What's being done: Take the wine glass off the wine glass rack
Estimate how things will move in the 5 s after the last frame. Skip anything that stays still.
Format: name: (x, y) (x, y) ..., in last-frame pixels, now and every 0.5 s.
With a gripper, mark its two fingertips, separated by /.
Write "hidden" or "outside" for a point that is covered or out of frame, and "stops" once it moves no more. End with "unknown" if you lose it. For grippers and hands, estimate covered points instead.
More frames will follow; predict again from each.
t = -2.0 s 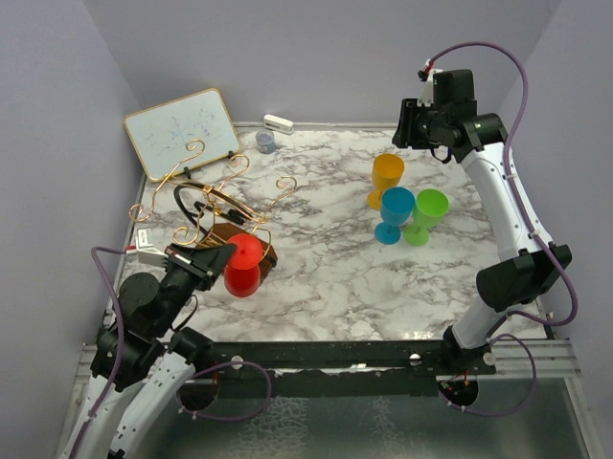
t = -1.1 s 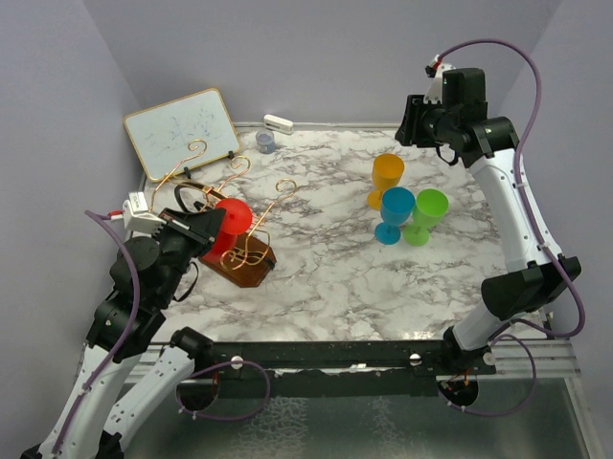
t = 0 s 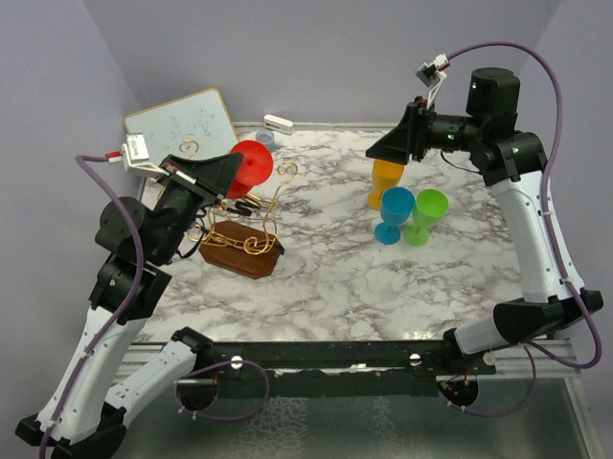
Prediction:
red wine glass: (246, 170) (301, 137) (343, 126) (355, 129) (355, 127) (351, 123) (354, 131) (375, 126) (386, 111) (377, 120) (363, 129)
robot's left gripper: (241, 152)/(242, 152) (319, 112)/(319, 113) (340, 113)/(340, 113) (355, 120)/(356, 120) (353, 114)/(353, 115) (354, 116)/(354, 116) (354, 125)/(354, 125) (306, 121)/(321, 120) (318, 181)/(328, 173) (322, 181)/(330, 171) (323, 180)/(330, 169)
robot's right gripper: (367, 151)/(373, 146) (372, 173)/(369, 162) (364, 162)/(362, 154) (358, 156)/(358, 149) (361, 168)/(362, 160) (360, 162)/(361, 155) (356, 150)/(356, 149) (362, 160)/(363, 159) (364, 157)/(366, 155) (357, 166)/(358, 163) (344, 176)/(346, 173)

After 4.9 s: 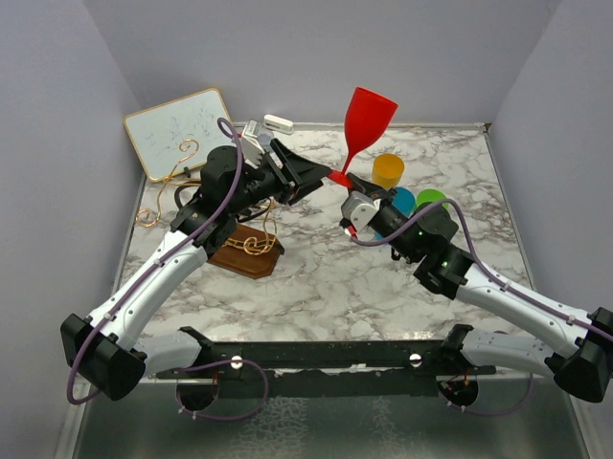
red wine glass: (364, 128) (354, 134) (349, 144) (314, 140) (285, 146) (310, 158) (323, 159) (334, 155) (338, 139) (345, 116) (420, 113)
robot's left gripper: (323, 180)/(330, 169) (327, 179)/(328, 177) (315, 174)/(315, 173) (264, 166)/(264, 166) (243, 168)/(243, 168) (267, 171)/(267, 171) (280, 165)/(280, 165) (289, 160)/(290, 160) (257, 160)/(278, 155) (224, 167)/(244, 161) (226, 167)/(249, 163)
robot's right gripper: (346, 175)/(347, 173) (333, 180)/(335, 178) (347, 190)/(356, 178) (361, 188)/(374, 177) (364, 118)/(366, 117) (352, 134)/(358, 123) (353, 147)/(359, 137) (357, 142)/(358, 141) (359, 140)/(360, 139) (372, 92)/(374, 92) (441, 123)/(443, 124)

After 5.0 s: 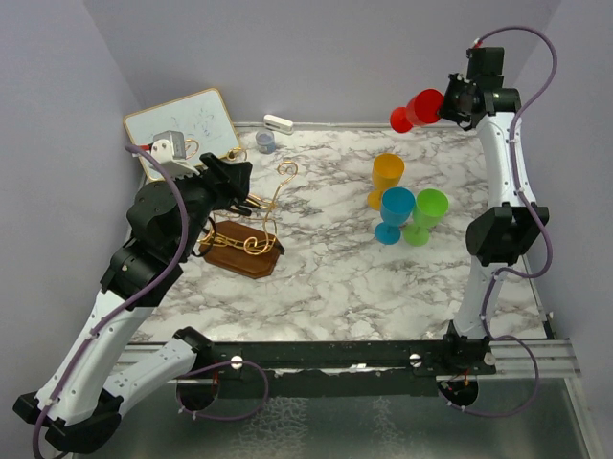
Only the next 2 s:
red wine glass: (420, 110) (421, 169) (424, 166) (420, 175) (420, 176)
robot's left gripper: (226, 167)/(248, 163) (237, 168)/(260, 164) stops
robot's right gripper: (435, 114)/(437, 115) (441, 171)/(443, 171) (443, 167)/(445, 167) (436, 175)/(440, 175) (435, 174)/(439, 175)

